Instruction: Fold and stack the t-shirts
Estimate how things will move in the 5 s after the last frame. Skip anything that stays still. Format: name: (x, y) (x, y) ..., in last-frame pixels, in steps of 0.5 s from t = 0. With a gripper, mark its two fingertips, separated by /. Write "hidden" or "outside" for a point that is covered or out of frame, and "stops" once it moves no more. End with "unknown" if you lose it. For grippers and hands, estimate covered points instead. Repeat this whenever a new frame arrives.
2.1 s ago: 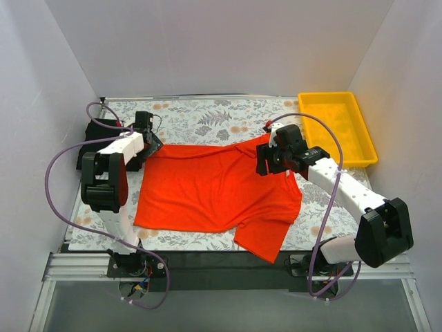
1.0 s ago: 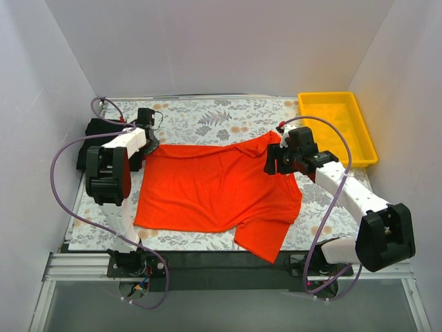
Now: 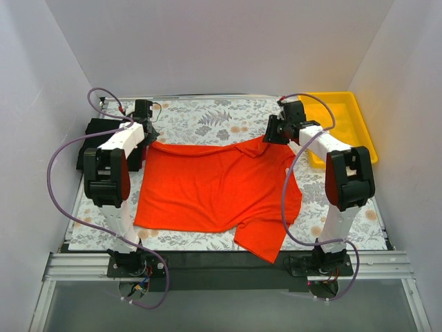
orange t-shirt: (222, 192) (222, 192) (222, 192) (222, 191) (223, 187) (223, 183) (223, 180) (223, 180) (223, 184) (222, 191) (222, 192)
robot's left gripper: (152, 140)/(152, 140) (152, 142)/(152, 142) (153, 141)/(153, 141) (153, 141)/(153, 141) (153, 140)/(153, 140) (145, 125)/(145, 125) (146, 130)/(146, 130) (145, 127)/(145, 127) (144, 135)/(144, 135) (144, 152)/(144, 152) (147, 163)/(147, 163)
robot's right gripper: (264, 139)/(271, 140) (262, 128)/(268, 128) (264, 131)/(270, 130) (264, 137)/(269, 137) (267, 135)/(267, 135) (276, 101)/(276, 101) (271, 101)/(271, 101) (278, 108)/(278, 108) (283, 124)/(283, 124) (283, 146)/(283, 146) (284, 162)/(284, 162)

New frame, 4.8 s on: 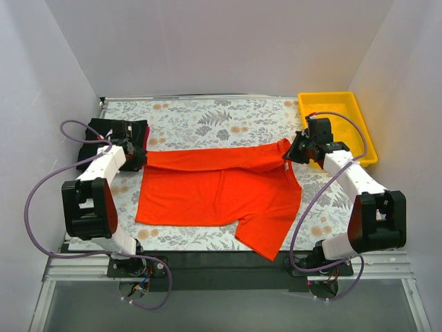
robot's left gripper: (146, 160)/(146, 160) (147, 152)/(147, 152) (146, 133)/(146, 133) (149, 155)/(149, 155) (147, 162)/(147, 162) (143, 150)/(144, 138) (160, 152)/(163, 141) (159, 151)/(162, 141) (160, 150)/(162, 140) (161, 148)/(164, 136) (156, 172)/(159, 163)
robot's right gripper: (285, 156)/(285, 156) (283, 155)/(283, 155) (282, 143)/(282, 143) (281, 163)/(281, 163) (277, 178)/(281, 180) (284, 141)/(290, 142) (288, 143)/(292, 145) (289, 146)/(289, 146) (300, 140)/(301, 141) (285, 137)/(291, 139) (277, 164)/(282, 165)

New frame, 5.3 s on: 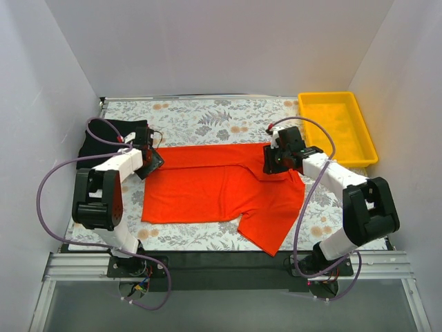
robot's left gripper: (153, 174)/(156, 164) (157, 178)/(162, 166) (157, 181)/(162, 170) stops
robot's right gripper: (265, 169)/(270, 168) (254, 171)/(258, 168) (255, 172)/(259, 169) (256, 174)/(258, 173) (265, 160)/(266, 159) (265, 151)/(267, 150) (254, 159)/(257, 156) (257, 165)/(260, 162) (259, 165)/(262, 162) (260, 163)/(260, 163) (257, 162)/(259, 161)

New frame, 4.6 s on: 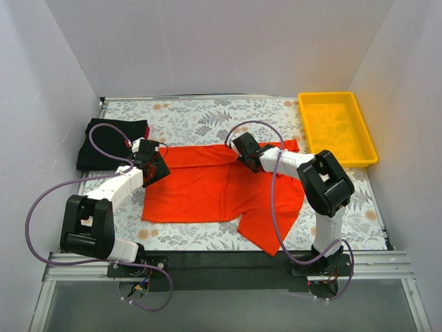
robot's left gripper: (158, 182)/(163, 171) (158, 182)/(163, 171) (158, 182)/(164, 172) (159, 183)/(164, 172) (159, 182)/(164, 172) (159, 183)/(164, 172) (159, 183)/(165, 172) (159, 183)/(165, 172) (159, 183)/(165, 172) (160, 165)/(165, 154) (159, 158)/(163, 149)
robot's right gripper: (259, 163)/(260, 162) (257, 161)/(258, 160) (255, 167)/(255, 167) (247, 173)/(247, 173) (242, 180)/(246, 178) (244, 175)/(249, 171) (244, 181)/(247, 178) (245, 179)/(245, 179) (235, 176)/(236, 176) (247, 162)/(253, 160) (274, 144)/(279, 143)

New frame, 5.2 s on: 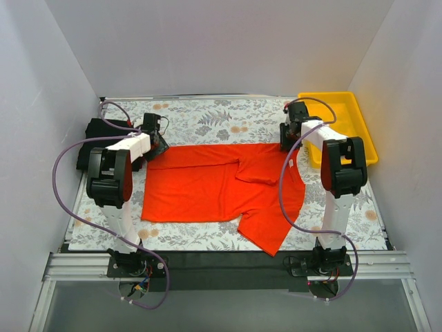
orange t-shirt: (227, 190) (228, 189) (228, 189) (229, 184) (231, 175) stops
robot's left gripper: (157, 157)/(161, 149) (159, 157)/(163, 146) (165, 154)/(170, 142) (169, 144)/(173, 133) (166, 145)/(172, 131) (157, 183)/(166, 162) (155, 183)/(164, 162) (155, 182)/(164, 161) (155, 182)/(165, 162) (155, 183)/(165, 162) (142, 201)/(147, 180)
robot's right gripper: (282, 149)/(288, 149) (285, 145)/(292, 146) (276, 158)/(285, 159) (276, 142)/(286, 143) (275, 142)/(290, 143) (269, 164)/(285, 167) (265, 160)/(279, 163) (261, 160)/(274, 163) (258, 164)/(266, 169) (263, 167)/(272, 169) (289, 184)/(301, 188)

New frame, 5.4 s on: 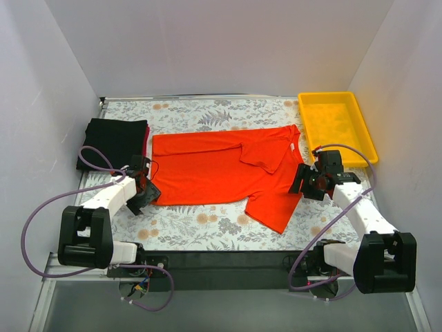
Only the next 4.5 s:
orange t-shirt: (231, 173) (231, 173) (231, 173) (232, 174) (232, 172) (232, 169) (232, 165) stops
robot's left gripper: (148, 211)/(151, 197) (152, 201)/(152, 201) (153, 199)/(153, 199) (153, 199)/(153, 199) (147, 200)/(147, 200) (147, 182)/(147, 182) (150, 175)/(150, 175) (150, 164)/(150, 164) (151, 167)/(151, 166) (162, 163)/(168, 144)
robot's right gripper: (291, 190)/(303, 194) (294, 191)/(303, 194) (299, 187)/(306, 191) (299, 189)/(301, 190) (304, 194)/(304, 194) (305, 174)/(305, 174) (304, 168)/(304, 168) (304, 169)/(304, 169) (302, 167)/(304, 168) (296, 169)/(306, 174)

